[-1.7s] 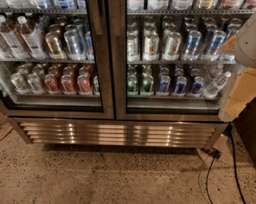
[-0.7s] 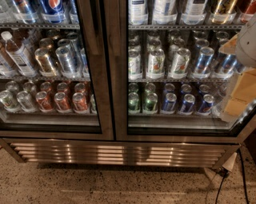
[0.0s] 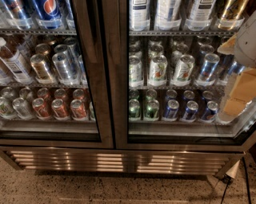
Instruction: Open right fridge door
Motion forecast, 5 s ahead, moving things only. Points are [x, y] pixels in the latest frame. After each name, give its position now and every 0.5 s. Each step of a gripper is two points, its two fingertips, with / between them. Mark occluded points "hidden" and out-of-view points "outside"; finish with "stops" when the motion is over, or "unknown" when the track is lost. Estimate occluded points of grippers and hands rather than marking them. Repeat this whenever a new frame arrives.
robot gripper: [218, 50]/[224, 119] [201, 54]/[210, 120] [187, 58]/[197, 123] [178, 61]/[191, 125] [185, 64]/[201, 125] [190, 67]/[205, 128] [180, 71]/[190, 132] [166, 78]/[172, 139] [166, 79]/[169, 136] [176, 78]/[177, 130] [181, 84]/[184, 131]

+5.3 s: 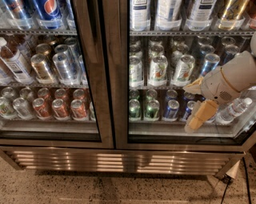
robot gripper: [184, 88]/[188, 131] [186, 91]/[190, 137] [187, 94]/[191, 144] [187, 96]/[192, 148] [183, 98]/[192, 148] [180, 99]/[192, 147] [176, 89]/[189, 144] [171, 79]/[186, 142] [166, 84]/[186, 143] [159, 92]/[186, 146] [158, 95]/[183, 147]

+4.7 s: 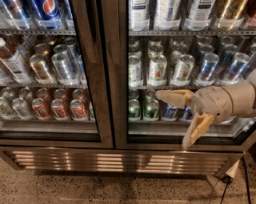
steel-framed glass fridge door: [181, 74] [181, 74] [181, 74] [181, 74] [181, 74] [181, 74] [181, 74] [181, 74] [181, 74] [196, 83] [196, 83]
robot gripper: [157, 95]/[186, 147] [158, 95]/[182, 147] [159, 95]/[179, 147] [159, 94]/[176, 147] [156, 84]/[176, 144] [155, 77]/[176, 144] [151, 68]/[172, 137] [148, 59]/[165, 125] [146, 51]/[156, 106] [146, 50]/[156, 106] [143, 33]/[149, 87]

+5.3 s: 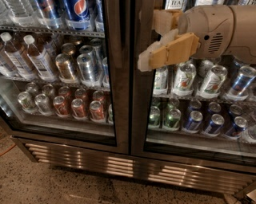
steel-framed glass fridge door: [196, 83] [196, 83] [196, 83] [196, 83] [196, 83] [196, 83] [196, 83] [186, 77] [183, 76] [183, 76] [193, 80]
robot gripper: [140, 17]/[141, 67] [139, 19]/[141, 69] [138, 26]/[140, 73] [137, 34]/[137, 75] [137, 35]/[130, 67] [136, 37]/[130, 55] [136, 38]/[133, 48] [131, 43]/[129, 48] [129, 45]/[128, 49] [129, 46]/[128, 51] [139, 40]/[135, 64]

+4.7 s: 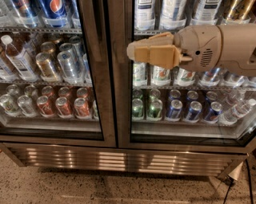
steel-framed glass fridge door: [183, 76] [198, 83] [202, 85] [202, 85] [189, 80] [170, 73] [163, 70] [163, 70] [164, 71] [164, 71] [145, 70]
robot gripper: [129, 47]/[128, 52] [144, 37]/[139, 69] [149, 33]/[138, 72] [149, 33]/[132, 64] [139, 41]/[128, 57] [128, 49]/[127, 55] [129, 49]/[128, 55] [134, 74]/[133, 79] [139, 99]/[138, 102] [135, 122]/[133, 127] [133, 130]/[132, 135]

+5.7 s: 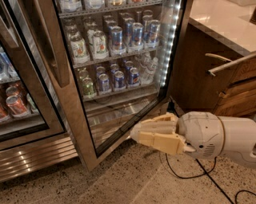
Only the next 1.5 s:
steel-framed glass fridge door: [107, 69] [78, 71] [67, 71] [66, 70]

